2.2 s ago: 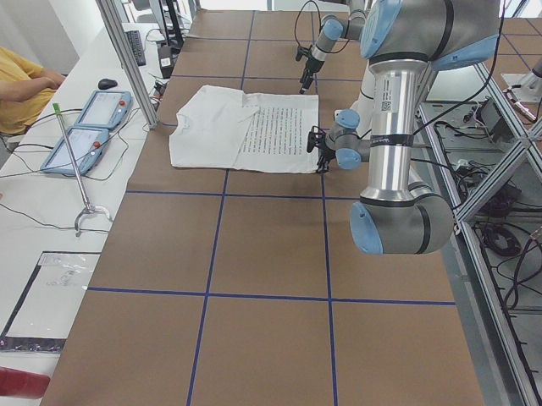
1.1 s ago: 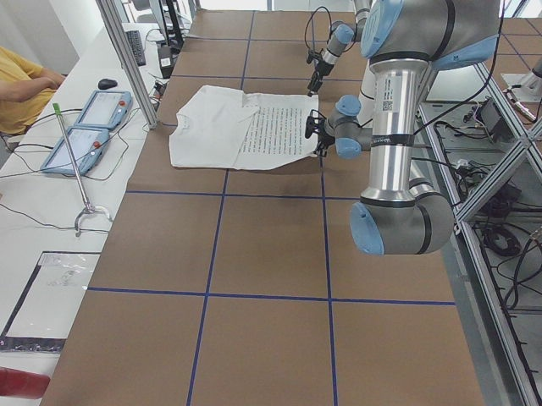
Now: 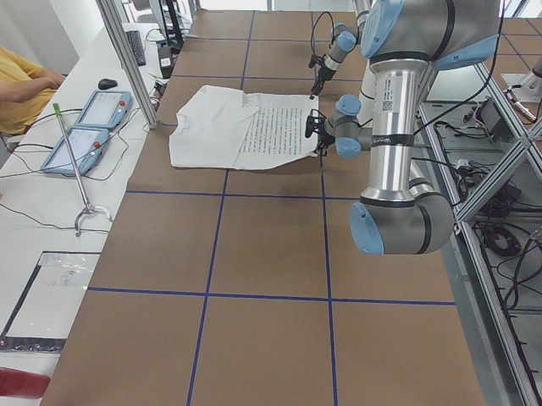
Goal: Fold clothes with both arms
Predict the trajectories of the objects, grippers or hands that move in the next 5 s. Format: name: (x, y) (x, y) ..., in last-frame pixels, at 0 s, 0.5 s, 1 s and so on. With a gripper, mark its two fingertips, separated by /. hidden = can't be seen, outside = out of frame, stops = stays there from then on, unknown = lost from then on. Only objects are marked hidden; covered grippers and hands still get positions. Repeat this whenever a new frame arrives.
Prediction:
robot's left gripper: (316, 153)/(316, 152) (316, 152)/(316, 152) (316, 152)/(316, 152) (316, 152)/(316, 151) (316, 151)/(316, 150) (316, 151)/(316, 150) (316, 150)/(316, 150) (317, 144)/(317, 143) (324, 112)/(325, 112) (310, 102)/(310, 101) (271, 107)/(271, 106)
robot's right gripper: (311, 100)/(312, 93) (310, 101)/(312, 94) (310, 100)/(311, 95) (311, 100)/(312, 94) (313, 100)/(314, 94) (314, 101)/(315, 95) (314, 100)/(315, 98) (314, 90)/(314, 90) (320, 56)/(320, 56) (308, 47)/(308, 46) (281, 43)/(281, 43)

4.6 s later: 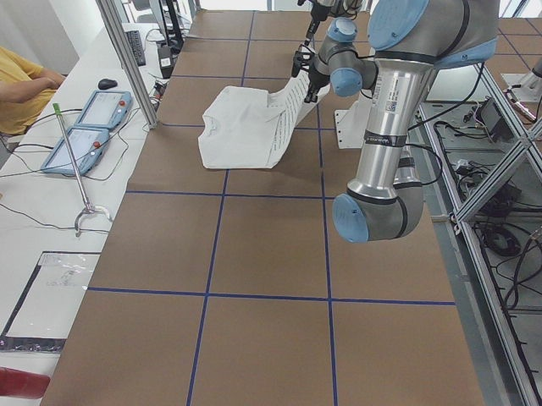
white printed T-shirt: (252, 125) (246, 125) (241, 125) (239, 126) (238, 128) stops
robot's left gripper: (305, 102)/(305, 102) (266, 107)/(266, 107) (232, 116)/(232, 116) (211, 136)/(211, 135) (206, 156)/(206, 155) (208, 154)/(208, 154) (208, 156)/(210, 151) (226, 161)/(233, 146) (256, 167)/(261, 151) (262, 168)/(266, 154) (263, 162)/(263, 160)
robot's right gripper: (305, 46)/(305, 46) (277, 43)/(277, 43) (246, 50)/(247, 49) (227, 65)/(228, 64) (219, 81)/(219, 81) (218, 83)/(218, 83) (218, 84)/(219, 82) (224, 87)/(228, 78) (228, 87)/(233, 78) stops

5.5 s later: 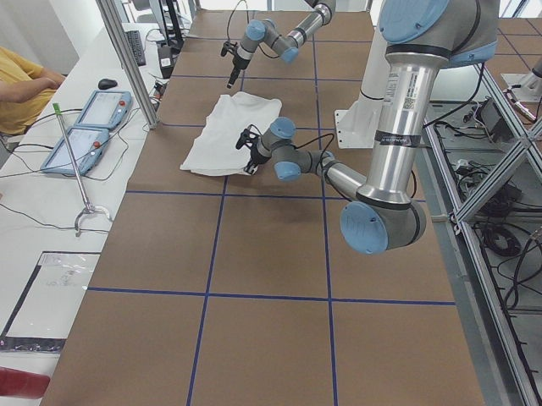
white printed T-shirt: (232, 137) (221, 154) (214, 158) (208, 161) (202, 164) (202, 164) (202, 164) (202, 163) (202, 163) (202, 163) (218, 153)
robot's left gripper: (246, 171)/(247, 170) (188, 185)/(189, 185) (155, 181)/(156, 180) (161, 178)/(170, 170) (167, 177)/(180, 164) (170, 177)/(182, 163) stops
robot's right gripper: (229, 89)/(233, 79) (231, 91)/(235, 81) (234, 95)/(238, 85) (236, 107)/(242, 99) (244, 123)/(255, 116) (251, 130)/(263, 123) (253, 132)/(261, 127) (255, 133)/(262, 128) (256, 132)/(259, 130) (253, 127)/(253, 127) (259, 106)/(259, 106)

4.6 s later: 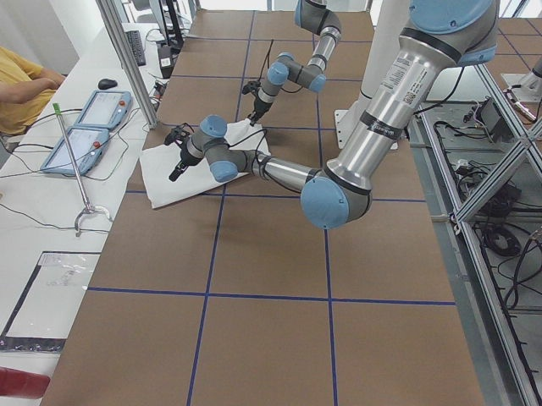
white printed T-shirt: (202, 163) (220, 152) (238, 141) (247, 136) stops
robot's left gripper: (172, 179)/(184, 165) (173, 179)/(185, 165) (173, 179)/(185, 165) (173, 179)/(185, 164) (179, 173)/(191, 159) (213, 153)/(221, 136) (278, 140)/(278, 121) (299, 152)/(295, 134) (303, 155)/(299, 138) (307, 154)/(303, 139) (304, 145)/(303, 144)
robot's right gripper: (252, 126)/(252, 125) (263, 104)/(263, 104) (293, 104)/(293, 104) (303, 108)/(303, 108) (292, 103)/(297, 96) (276, 93)/(281, 86) stops

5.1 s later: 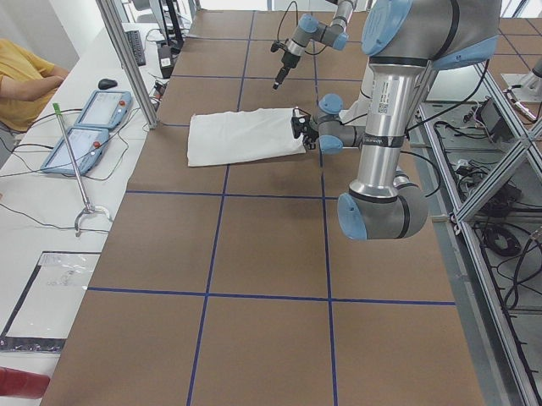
robot's left gripper: (303, 145)/(303, 144) (302, 150)/(301, 141) (301, 153)/(298, 139) (300, 155)/(298, 141) (301, 156)/(299, 143) (299, 152)/(299, 146) (298, 147)/(298, 147) stops
robot's right gripper: (274, 90)/(279, 85) (274, 90)/(279, 85) (274, 90)/(279, 85) (274, 90)/(279, 85) (274, 90)/(279, 85) (274, 90)/(279, 85) (275, 96)/(281, 91) (284, 109)/(292, 103) (293, 116)/(301, 110) (293, 119)/(300, 113) (292, 119)/(299, 115)

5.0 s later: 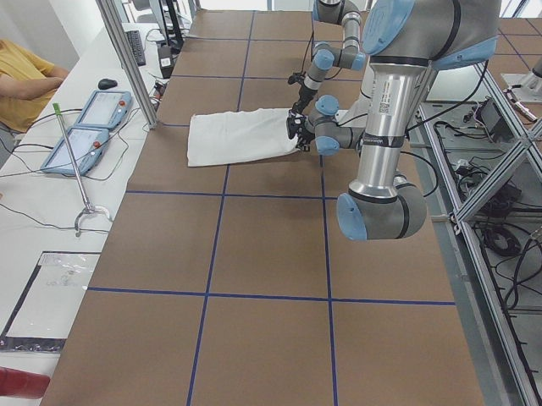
white printed T-shirt: (246, 136) (246, 135) (246, 135) (253, 133) (265, 131) (260, 133) (255, 136) (251, 138) (249, 141) stops
robot's left gripper: (297, 147)/(297, 146) (297, 147)/(297, 146) (297, 145)/(297, 144) (303, 129)/(302, 128) (311, 108)/(311, 107) (294, 110)/(294, 109) (258, 120)/(258, 119) (236, 140)/(236, 139) (232, 146)/(232, 146) (231, 147)/(232, 141) (235, 148)/(238, 132)
robot's right gripper: (292, 119)/(299, 114) (294, 119)/(295, 118) (293, 118)/(293, 118) (293, 103)/(294, 102) (304, 83)/(304, 83) (291, 86)/(292, 85) (260, 90)/(260, 90) (238, 107)/(238, 107) (233, 112)/(233, 111) (230, 113)/(230, 113) (225, 113)/(232, 107)

